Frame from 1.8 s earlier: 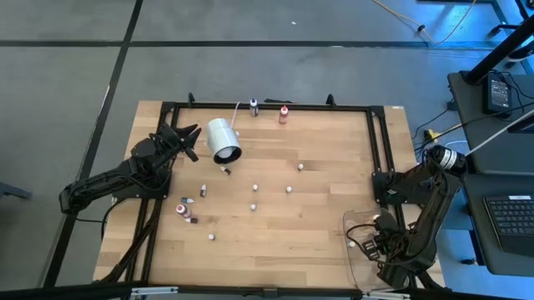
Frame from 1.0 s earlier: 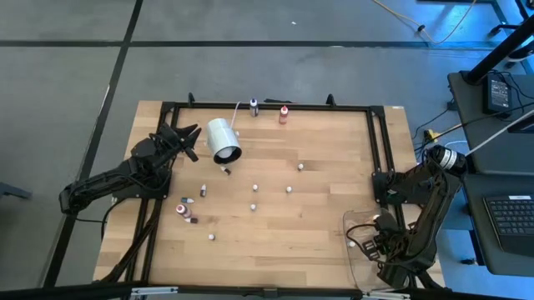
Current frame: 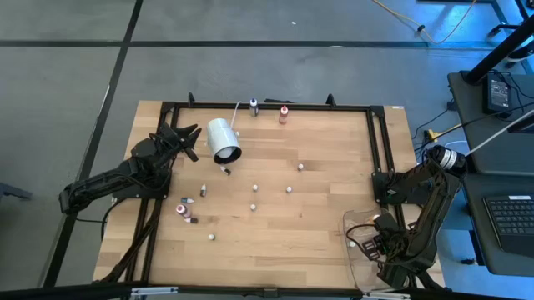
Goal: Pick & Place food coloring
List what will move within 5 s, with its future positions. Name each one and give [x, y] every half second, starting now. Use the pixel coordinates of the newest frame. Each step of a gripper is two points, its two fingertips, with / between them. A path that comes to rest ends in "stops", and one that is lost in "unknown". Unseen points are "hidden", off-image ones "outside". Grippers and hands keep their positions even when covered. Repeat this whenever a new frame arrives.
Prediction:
robot's right gripper: [383, 238]/[392, 235] [383, 238]/[392, 235] [383, 238]/[392, 235] [382, 237]/[393, 234] [374, 232]/[385, 227] [326, 202]/[332, 192] [300, 187]/[301, 177] [296, 172]/[298, 163] stops

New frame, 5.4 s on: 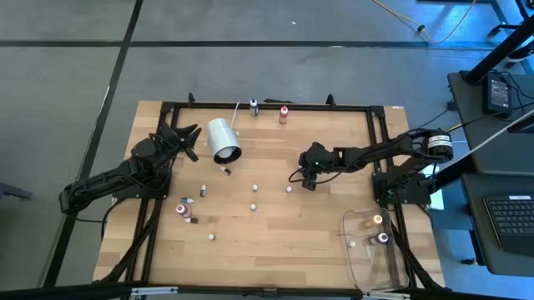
robot's right gripper: [298, 171]/[300, 164] [297, 170]/[298, 167] [308, 201]/[309, 197] [338, 236]/[339, 232] [352, 229]/[354, 226] [350, 231]/[352, 228] [349, 232]/[352, 228] [346, 232]/[350, 227] [350, 234]/[353, 230] [343, 218]/[346, 213] [323, 183]/[326, 176]

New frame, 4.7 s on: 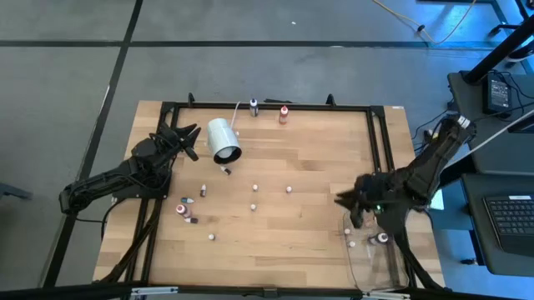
small white-capped dropper bottle: [289, 190] [289, 190] [289, 190] [289, 190] hidden [293, 194] [315, 211] [343, 232] [352, 237] stops
robot's right gripper: [334, 200]/[336, 195] [313, 181]/[316, 173] [296, 182]/[301, 170] [288, 193]/[290, 181] [288, 193]/[289, 184] [288, 192]/[288, 189] [317, 218]/[317, 215] [346, 238]/[346, 234] [354, 240]/[356, 236] [349, 239]/[351, 235] [349, 238]/[350, 235]

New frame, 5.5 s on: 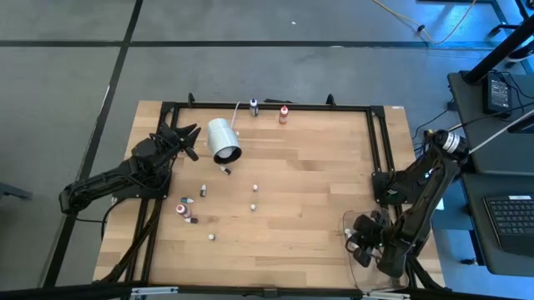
small white-capped dropper bottle: [347, 232] [347, 232] [347, 232] [345, 231] [343, 228] [340, 230] [338, 234] [348, 245] [356, 255] [363, 262] [363, 262]
small white-capped dropper bottle: [350, 236] [350, 221] [348, 217] [345, 216] [344, 214] [343, 212] [341, 209] [343, 206] [343, 204] [343, 204] hidden
purple food coloring bottle: hidden [378, 239] [378, 239] [377, 238] [374, 236] hidden hidden hidden hidden [369, 227] hidden
clear plastic bin: [375, 250] [375, 250] [375, 250] [374, 249] [372, 247] [366, 239] [361, 231] stops
robot's right gripper: [350, 239]/[352, 236] [350, 223]/[351, 220] [347, 219]/[349, 215] [345, 217]/[347, 214] [343, 214]/[345, 211] [342, 213]/[344, 210] [341, 212]/[343, 209] [340, 213]/[342, 210] [340, 215]/[343, 209] [338, 205]/[341, 197] [327, 174]/[335, 165]

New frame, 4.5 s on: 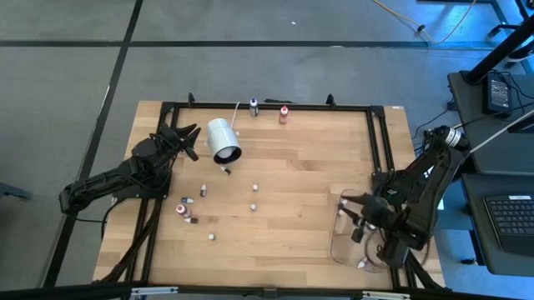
red food coloring bottle: [284, 115] [284, 115] [284, 115] hidden hidden hidden hidden hidden hidden [286, 148] [309, 180]
robot's right gripper: [338, 205]/[341, 197] [327, 174]/[335, 165] [287, 177]/[292, 158] [258, 181]/[258, 162] [265, 128]/[274, 114] [274, 110]/[284, 100] [277, 117]/[287, 107] [281, 114]/[287, 107] [283, 111]/[287, 108] [282, 120]/[285, 115] [309, 184]/[312, 178]

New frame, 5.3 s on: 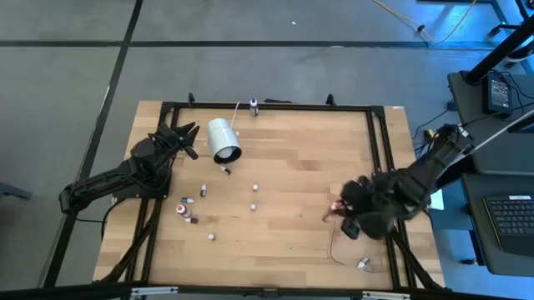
red food coloring bottle: [332, 211] [352, 216] [362, 211] stops
robot's left gripper: [196, 123]/[200, 127] [196, 123]/[200, 127] [196, 123]/[200, 127] [196, 123]/[200, 127] [196, 123]/[200, 127] [196, 123]/[200, 127] [196, 123]/[200, 127] [196, 123]/[200, 127] [196, 123]/[200, 127] [204, 131]/[209, 142] [207, 138]/[207, 151]
robot's right gripper: [334, 211]/[336, 204] [359, 210]/[364, 204] [364, 211]/[369, 206] [364, 207]/[369, 202] [364, 205]/[371, 199] [370, 203]/[377, 197] [348, 186]/[354, 178] [313, 200]/[314, 189] [297, 194]/[295, 184] stops

